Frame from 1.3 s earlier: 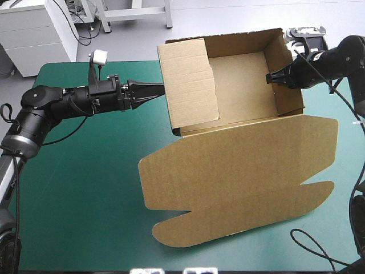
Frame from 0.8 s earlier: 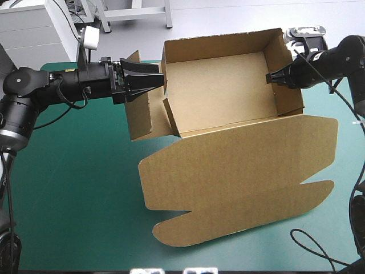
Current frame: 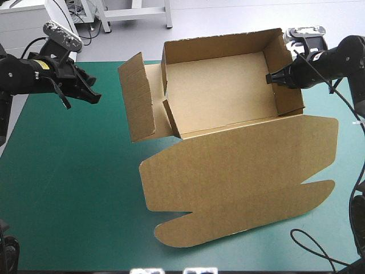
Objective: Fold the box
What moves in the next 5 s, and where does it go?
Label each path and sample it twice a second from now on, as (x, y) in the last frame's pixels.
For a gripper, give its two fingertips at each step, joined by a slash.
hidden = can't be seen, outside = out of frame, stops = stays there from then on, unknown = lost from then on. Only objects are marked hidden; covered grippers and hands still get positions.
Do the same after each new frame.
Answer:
brown cardboard box: (229, 136) (229, 135) (229, 134) (229, 134) (230, 134) (230, 130) (225, 121) (218, 118) (212, 117) (196, 117) (191, 126)
left gripper: (94, 80)/(99, 97) (117, 85)/(121, 98) (140, 89)/(142, 98) (163, 94)/(163, 99) (169, 89)/(169, 94) (169, 84)/(169, 89) (167, 81)/(167, 87) (167, 84)/(163, 89) (166, 83)/(156, 87) (151, 75)/(142, 77) (144, 81)/(136, 83)
right gripper: (277, 82)/(283, 82) (277, 82)/(283, 82) (277, 82)/(282, 82) (277, 82)/(282, 82) (276, 82)/(282, 81) (276, 79)/(282, 79) (271, 75)/(276, 75) (262, 74)/(268, 74) (257, 74)/(263, 73) (246, 75)/(251, 75) (241, 83)/(247, 83)

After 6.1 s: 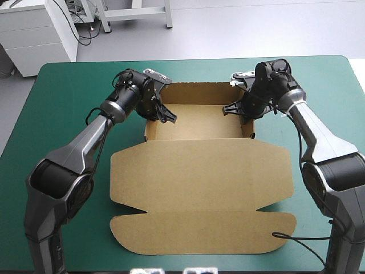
brown cardboard box: (202, 170) (203, 173) (204, 175) (205, 177) (205, 177) (205, 177) (205, 177) (220, 169) (239, 158) (270, 151) (308, 146)
left gripper: (159, 116)/(151, 117) (158, 119)/(149, 118) (158, 122)/(147, 120) (157, 121)/(145, 119) (151, 109)/(138, 111) (101, 88)/(98, 110) (73, 130)/(75, 155) (71, 167)/(75, 188) (75, 200)/(78, 216) (76, 213)/(80, 226) (76, 213)/(80, 226)
right gripper: (242, 121)/(247, 121) (240, 120)/(247, 119) (237, 119)/(248, 117) (236, 116)/(249, 113) (237, 109)/(253, 106) (235, 109)/(252, 105) (232, 118)/(247, 114) (248, 113)/(259, 110) (268, 104)/(276, 102) (310, 103)/(314, 102) (363, 106)/(364, 107)

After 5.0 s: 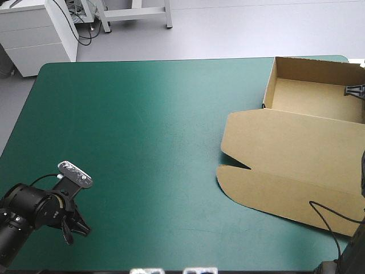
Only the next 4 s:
brown cardboard box: (308, 146) (309, 148) (310, 151) stops
left gripper: (76, 213)/(80, 226) (76, 213)/(80, 226) (76, 212)/(80, 226) (76, 212)/(80, 226) (77, 213)/(80, 229) (78, 214)/(81, 232) (79, 215)/(82, 235) (80, 220)/(82, 240) (80, 225)/(82, 244)
right gripper: (364, 106)/(364, 107) (341, 100)/(348, 100) (317, 94)/(331, 94) (294, 88)/(314, 88) (291, 131)/(323, 129) (289, 174)/(332, 169) (286, 216)/(340, 209) (286, 218)/(340, 212) (286, 220)/(340, 215)

